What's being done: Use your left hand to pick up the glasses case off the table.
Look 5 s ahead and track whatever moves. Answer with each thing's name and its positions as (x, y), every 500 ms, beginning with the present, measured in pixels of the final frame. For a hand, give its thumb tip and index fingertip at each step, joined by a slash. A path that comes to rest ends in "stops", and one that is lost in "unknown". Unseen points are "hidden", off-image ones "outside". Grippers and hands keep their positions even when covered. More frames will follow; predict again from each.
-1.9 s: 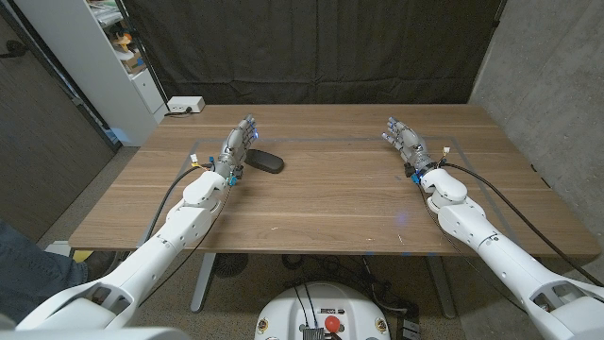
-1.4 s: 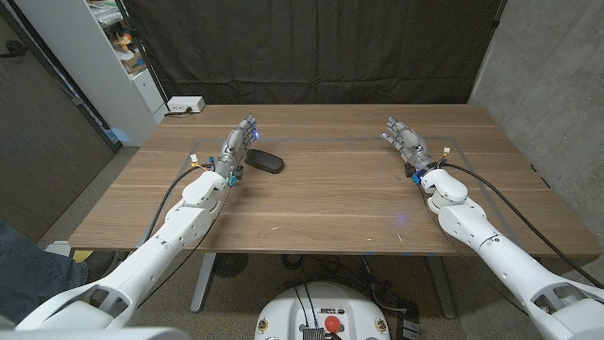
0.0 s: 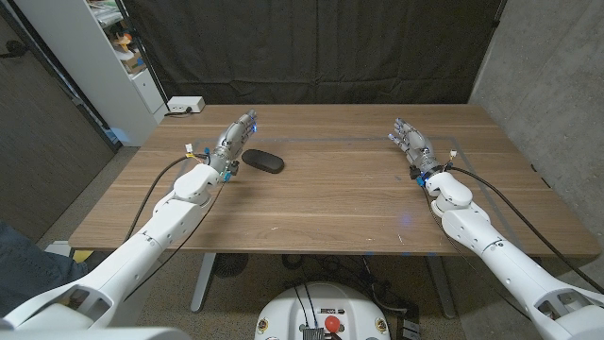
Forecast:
left hand: (254, 119)/(253, 110) (250, 115)/(249, 109) (243, 112)/(245, 106) (239, 111)/(241, 105) (236, 110)/(236, 104) (236, 112)/(233, 103) (237, 115)/(232, 103) (240, 117)/(233, 102) (242, 120)/(234, 101) (244, 125)/(237, 102) (243, 131)/(238, 103)
right hand: (389, 136)/(397, 119) (390, 134)/(397, 118) (390, 133)/(397, 117) (390, 133)/(398, 117) (391, 132)/(398, 116) (390, 131)/(398, 116) (390, 132)/(397, 116) (390, 130)/(397, 115) (390, 129)/(397, 114) (390, 126)/(398, 110) (390, 122)/(398, 107)

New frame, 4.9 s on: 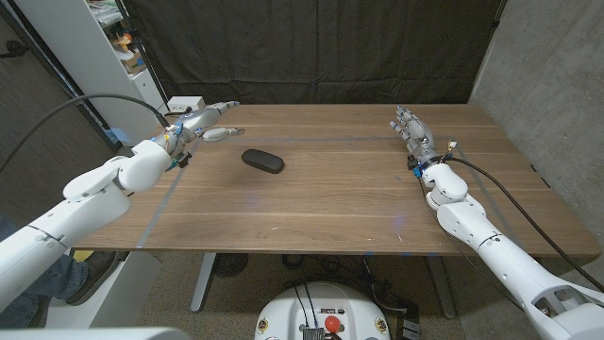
left hand: (243, 130)/(239, 103) (241, 135)/(237, 105) (240, 138)/(239, 107) (239, 142)/(242, 110) (238, 146)/(243, 114) (237, 150)/(245, 117) (238, 152)/(247, 120) (239, 155)/(250, 122) (240, 157)/(253, 125) (242, 158)/(257, 127) (245, 159)/(261, 129)

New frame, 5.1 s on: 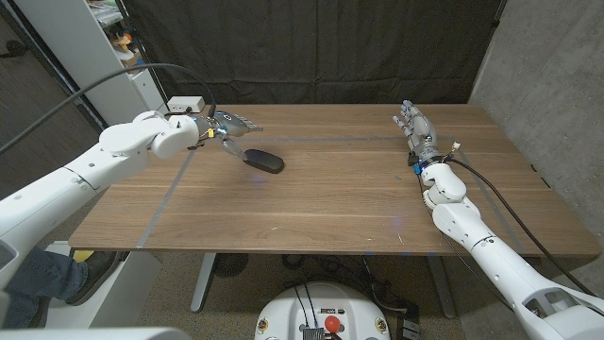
left hand: (246, 160)/(262, 129) (250, 162)/(266, 134) (253, 166)/(270, 139) (254, 169)/(271, 142) (256, 171)/(273, 144) (258, 172)/(276, 147) (261, 173)/(279, 150) stops

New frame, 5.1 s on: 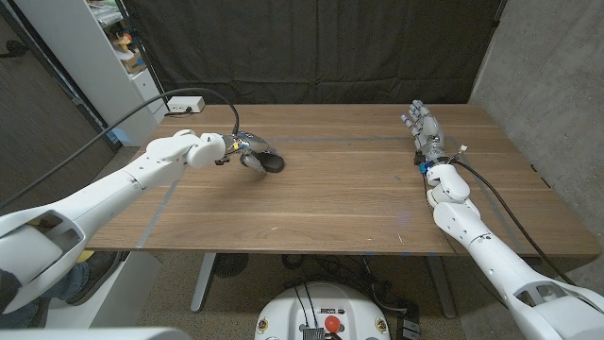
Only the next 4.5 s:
black glasses case: (262, 161) (260, 162) (259, 162) (260, 162) (261, 163) (261, 164) (259, 161) (258, 152) (257, 144) (256, 135)
left hand: (265, 173)/(278, 154) (262, 172)/(274, 153) (262, 173)/(272, 153) (263, 173)/(272, 153) (263, 172)/(272, 153) (263, 173)/(272, 154) (261, 172)/(271, 152) (261, 163)/(270, 143) (259, 156)/(270, 136) (258, 144)/(270, 126)

